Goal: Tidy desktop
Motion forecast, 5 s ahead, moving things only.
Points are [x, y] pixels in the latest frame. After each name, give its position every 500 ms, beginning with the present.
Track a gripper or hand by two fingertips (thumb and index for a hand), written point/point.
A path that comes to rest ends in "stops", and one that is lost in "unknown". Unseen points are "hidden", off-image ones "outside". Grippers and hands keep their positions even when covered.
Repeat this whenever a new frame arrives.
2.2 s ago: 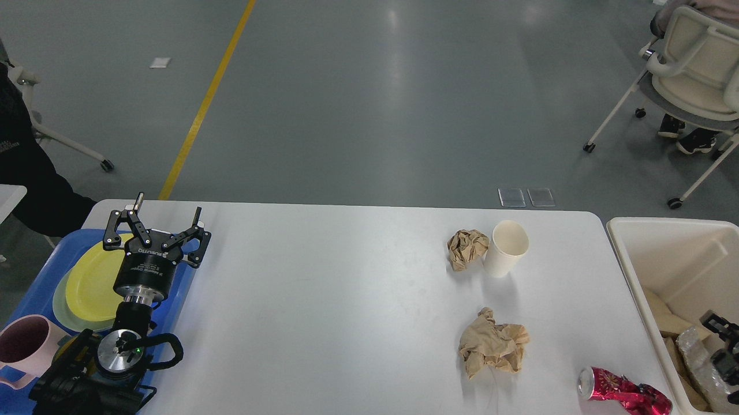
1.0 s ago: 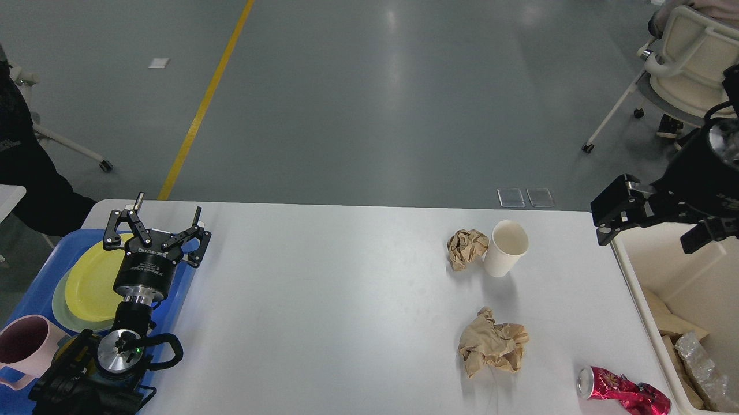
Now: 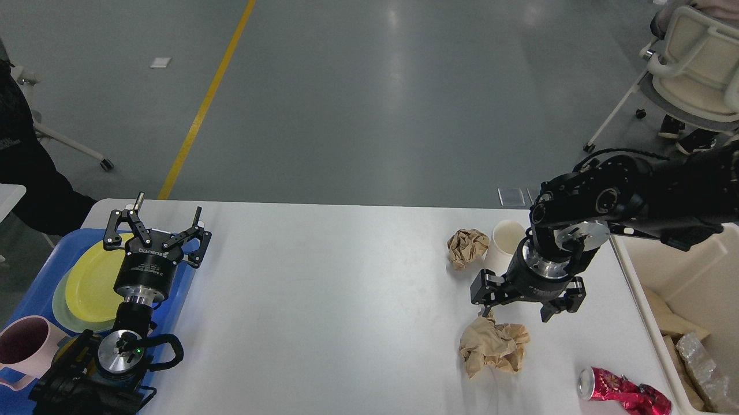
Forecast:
large crumpled brown paper: [494, 344] [497, 352] [499, 360] [503, 362] [557, 317] [611, 271] [676, 253] [724, 320] [718, 348] hidden [700, 383]
robot's right gripper: [486, 315]/[540, 319] [466, 341]/[513, 348] [488, 355]/[488, 355] [483, 354]/[483, 354] [528, 292]/[528, 292] [596, 242]/[596, 242] [674, 232]/[674, 232] [724, 307]/[724, 307] [705, 342]/[705, 342] [676, 341]/[727, 370] [679, 329]/[730, 358]

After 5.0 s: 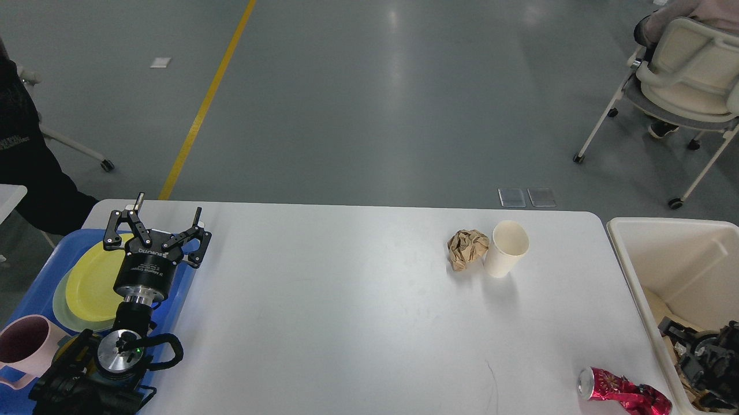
crushed red can: [625, 391] [625, 391] [625, 391] [625, 391] [625, 391] [625, 391] [625, 391] [625, 391] [619, 390] [617, 391] [597, 364]
hand on the right: outside outside outside outside outside outside outside outside outside [167, 99]/[170, 107] [188, 20]/[196, 26]
robot's right gripper: [679, 330]/[729, 358] [683, 311]/[735, 339] [616, 240]/[677, 252] [569, 241]/[644, 244] [535, 260]/[608, 262] [559, 320]/[610, 316] outside/[631, 400] [614, 411]/[642, 386] [613, 405]/[629, 392] [622, 400]/[622, 400] [595, 359]/[595, 359]

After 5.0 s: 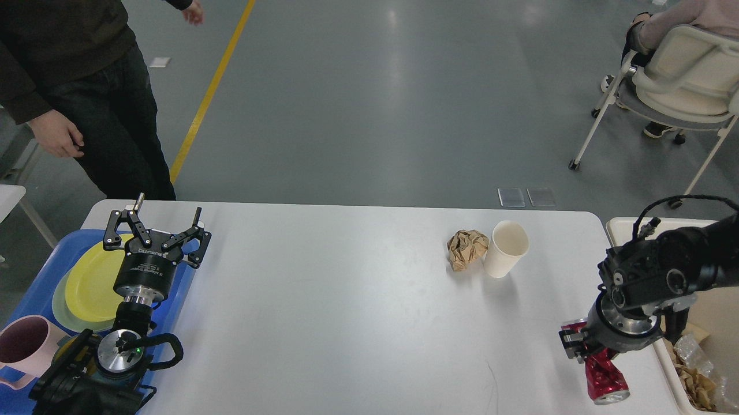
crushed red can: [597, 363] [605, 291] [657, 283] [719, 281] [717, 334] [710, 339] [699, 350] [695, 353] [690, 355] stops
hand on the left: [83, 144]/[81, 156] [205, 149]/[197, 154] [254, 156]/[246, 162] [304, 158]/[296, 164] [359, 159]/[353, 170] [433, 189]/[424, 193] [475, 196]/[466, 200] [455, 173]/[447, 179] [435, 151]/[428, 158] [413, 131]/[405, 139] [381, 99]/[372, 107]
hand on the right: [188, 18]/[196, 24] outside [236, 64]/[241, 71] [296, 71]/[302, 78] [389, 68]/[397, 76] [416, 78]/[417, 84] outside outside [529, 163]/[527, 172] [516, 155]/[516, 163] [498, 146]/[502, 156]
robot's right gripper: [594, 358]/[594, 358] [600, 281]/[600, 281] [635, 260]/[635, 260] outside [725, 333]/[725, 333] [717, 347]/[728, 353] [697, 327]/outside [697, 293]/outside [610, 257]/[674, 258] [536, 246]/[611, 252] [549, 220]/[623, 229]

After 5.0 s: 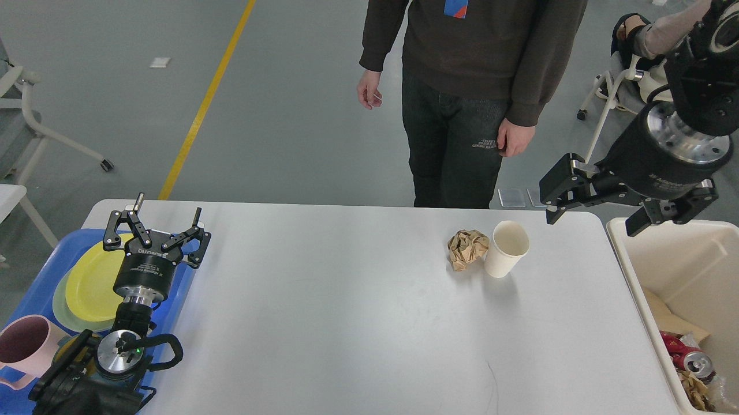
white paper cup: [507, 249] [507, 249] [507, 249] [506, 251] [505, 254] [508, 248] [566, 239] [605, 234] [671, 234] [730, 277] [718, 326]
small crumpled brown paper ball: [468, 249] [468, 249] [468, 249] [468, 249] [468, 249] [468, 249] [454, 270] [439, 272] [437, 256] [442, 254] [443, 255]
hand on the left: [380, 100]/[371, 108] [399, 88]/[396, 95] [387, 98]/[377, 105] [387, 101]/[377, 109] [401, 106]/[392, 112] [415, 112]/[407, 118] [420, 115]/[414, 121] [421, 106]/[418, 113] [390, 88]/[386, 95] [333, 86]/[326, 93] [279, 117]/[269, 124]
hand on the right: [500, 146]/[505, 156] [470, 147]/[474, 157] [479, 151]/[483, 159] [488, 159]/[491, 169] [484, 173]/[487, 183] [478, 187]/[481, 197] [477, 211]/[475, 227] [470, 209]/[472, 221] [428, 183]/[432, 191] [381, 138]/[385, 145] [380, 67]/[382, 74]
robot's right gripper: [547, 222]/[622, 231] [544, 209]/[602, 222] [511, 235]/[556, 251] [511, 242]/[540, 253] [524, 255]/[524, 255] [521, 254]/[521, 254] [602, 231]/[602, 231] [633, 234]/[633, 234] [700, 228]/[700, 228] outside outside

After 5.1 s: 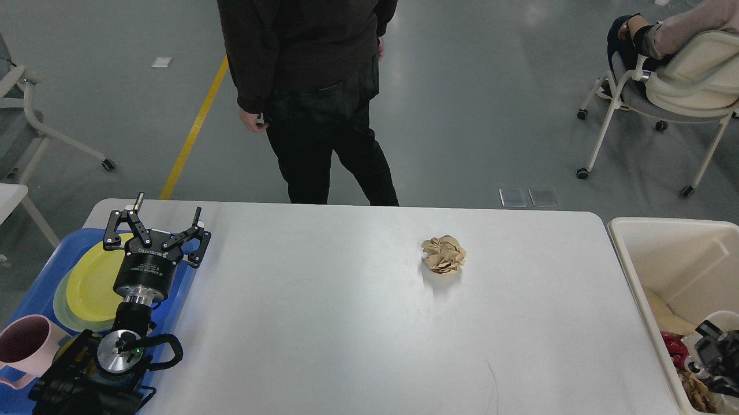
white paper cup: [715, 338] [710, 363] [709, 388] [709, 402] [709, 402] [709, 402] [709, 402] [709, 402] [709, 402] hidden hidden
hand on the left: [266, 124]/[255, 131] [199, 95]/[188, 102] [154, 71]/[143, 78] [157, 71]/[145, 78] [291, 95]/[288, 105] [303, 115]/[299, 125] [312, 122]/[307, 131] [303, 114]/[298, 123] [296, 108]/[292, 117] [315, 108]/[312, 117] [313, 106]/[308, 115]
hand on the right: [380, 50]/[381, 56] outside outside [344, 72]/[350, 80] [390, 91]/[393, 99] [397, 84]/[398, 92] [408, 71]/[407, 79] [408, 81]/[408, 89] stops
robot's right gripper: [736, 350]/[736, 350] [708, 340]/outside [713, 333]/outside [683, 269]/[738, 293] [606, 209]/[672, 212] [593, 236]/[670, 237] [586, 221]/[662, 226] [564, 199]/[631, 207] [461, 227]/[509, 231] [432, 234]/[472, 245] [433, 247]/[472, 260]

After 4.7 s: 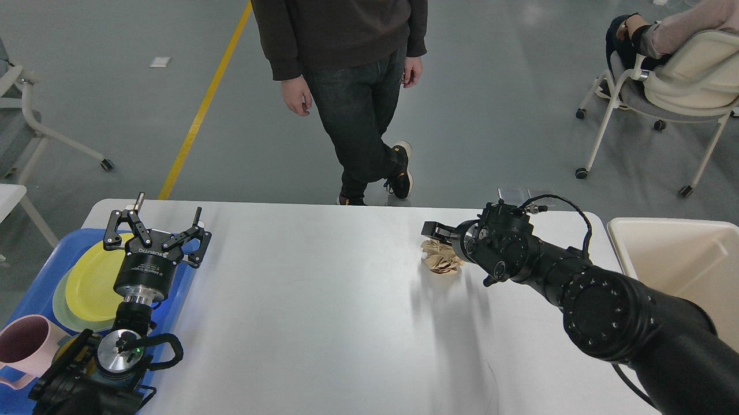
small crumpled brown paper ball: [443, 256] [442, 264] [443, 271] [448, 280] [484, 281] [561, 267] [603, 251] hidden [722, 333] [704, 365] [707, 372]
hand on the left: [311, 106]/[306, 115] [314, 106]/[310, 115] [315, 107]/[311, 116] [316, 107]/[312, 116] [320, 108]/[316, 117] [319, 110]/[315, 119] [311, 113]/[307, 122] [310, 137]/[306, 146] [337, 181]/[330, 190] [350, 195]/[342, 204] [385, 186]/[375, 193]
hand on the right: [404, 78]/[404, 86] [405, 80]/[405, 88] [407, 82]/[407, 90] [408, 82]/[408, 90] [407, 81]/[406, 89] [405, 85]/[404, 93] [405, 88]/[404, 95] [413, 96]/[412, 104] [423, 125]/[423, 133] [459, 144]/[458, 152] [624, 216]/[626, 226]
robot's right gripper: [432, 233]/[470, 246] [432, 247]/[470, 262] [444, 266]/[450, 269] [458, 283]/[458, 283] [482, 280]/[482, 280] [571, 268]/[571, 268] [584, 247]/[584, 247] [724, 229]/[724, 229] outside [718, 349]/[718, 349] [707, 331]/outside

